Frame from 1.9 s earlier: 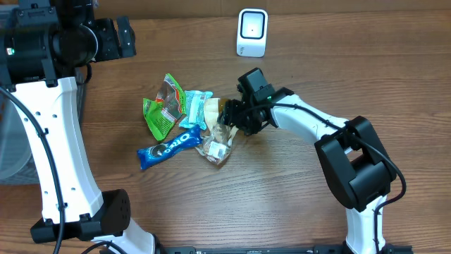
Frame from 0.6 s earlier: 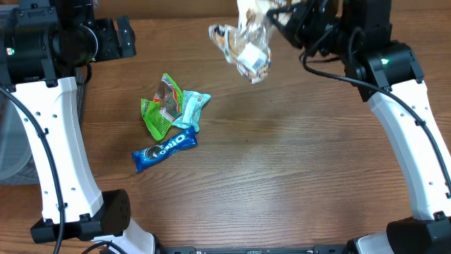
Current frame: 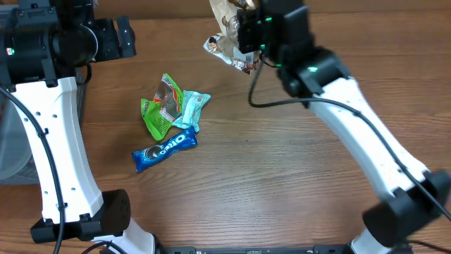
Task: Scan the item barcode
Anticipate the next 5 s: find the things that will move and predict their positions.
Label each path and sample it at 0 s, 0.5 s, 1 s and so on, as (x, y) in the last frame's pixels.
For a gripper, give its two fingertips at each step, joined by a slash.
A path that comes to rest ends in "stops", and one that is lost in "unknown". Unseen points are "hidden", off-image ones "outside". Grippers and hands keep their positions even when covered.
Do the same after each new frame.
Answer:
clear and tan snack bag: (233, 34) (243, 19) (240, 12) (230, 10) (220, 8) (221, 8) (265, 38) (338, 86) (359, 119) (355, 124) (355, 123)
robot's right gripper: (244, 14)/(246, 14) outside (238, 0)/outside (230, 0)/outside (220, 5)/(222, 4) (223, 5)/(224, 4) (227, 24)/(228, 23) (370, 65)/(371, 66) (372, 115)/(382, 124) (288, 70)/(306, 79) (200, 95)/(219, 100)

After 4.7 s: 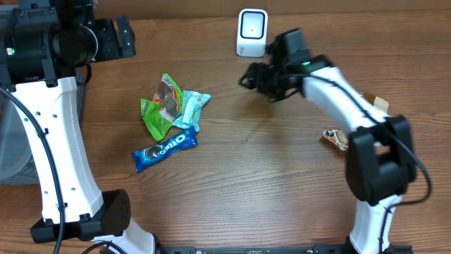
light teal packet: (191, 110) (191, 110) (194, 111) (200, 109) (198, 107) (197, 107) (210, 105) (226, 106) (237, 119) stops
robot's right gripper: (241, 82)/(259, 88) (193, 104)/(213, 108) (193, 119)/(204, 121) (217, 121)/(229, 123) (217, 91)/(238, 90) (203, 99)/(224, 105) (195, 122)/(205, 125) (238, 120)/(239, 120) (245, 137)/(264, 126) (239, 107)/(262, 117) (239, 122)/(259, 135)

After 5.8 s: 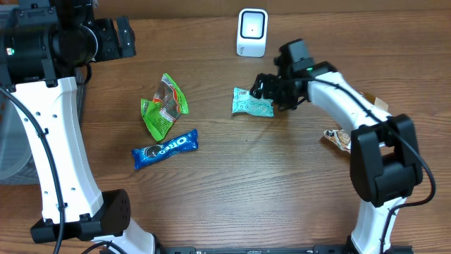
light teal packet: (252, 103) (253, 103) (238, 107) (242, 107) (257, 111) (264, 110) (261, 111) (256, 94) (266, 62) (278, 40) (282, 10)
robot's right gripper: (252, 92)/(276, 99) (256, 91)/(277, 99) (251, 105)/(251, 105) (251, 97)/(251, 97) (266, 100)/(266, 100) (269, 101)/(294, 108) (261, 110)/(273, 118) (264, 112)/(264, 112) (277, 63)/(278, 63) (284, 38)/(285, 38) (282, 10)/(283, 10)

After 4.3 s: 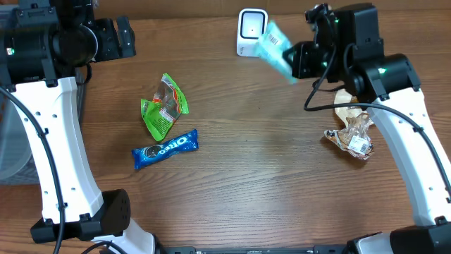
light teal packet: (277, 52) (280, 22) (272, 13) (262, 15) (264, 8) (264, 11) (253, 10) (338, 53) (363, 96) (347, 97) (332, 98)
robot's right gripper: (286, 55)/(287, 55) (282, 17)/(283, 17) (275, 13)/(275, 13) (262, 20)/(262, 19) (274, 6)/(274, 5) (266, 9)/(266, 9) (250, 22)/(251, 21) (369, 75)/(370, 76) (360, 95)/(371, 103) (320, 56)/(334, 63) (211, 112)/(227, 113)

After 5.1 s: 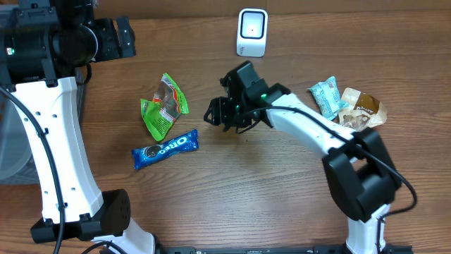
blue Oreo pack: (165, 149) (165, 149) (172, 147) (178, 145) (183, 144) (185, 143) (186, 142) (191, 145) (206, 156) (220, 146) (214, 148)
robot's right gripper: (205, 120)/(221, 121) (194, 139)/(203, 139) (207, 145)/(207, 145) (230, 123)/(244, 116) (194, 157)/(201, 133) (191, 148)/(196, 128) (186, 157)/(183, 128) (191, 147)/(191, 147) (207, 157)/(207, 157) (223, 131)/(224, 131) (223, 143)/(239, 136)

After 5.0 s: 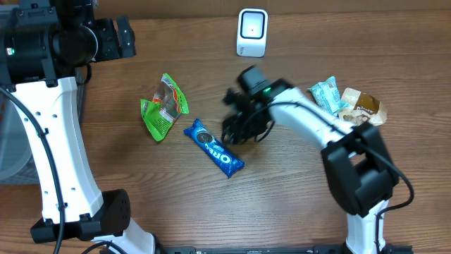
blue Oreo pack: (214, 148) (214, 148) (213, 149) (209, 146) (202, 134) (230, 99) (221, 140) (219, 164) (217, 165) (214, 165) (218, 153)
robot's right gripper: (223, 143)/(239, 136) (217, 162)/(229, 146) (212, 170)/(228, 148) (222, 155)/(224, 154) (210, 136)/(210, 136) (244, 99)/(244, 99) (230, 126)/(232, 128) (236, 136)/(249, 135) (209, 149)/(229, 144) (215, 144)/(219, 143) (211, 128)/(213, 128)

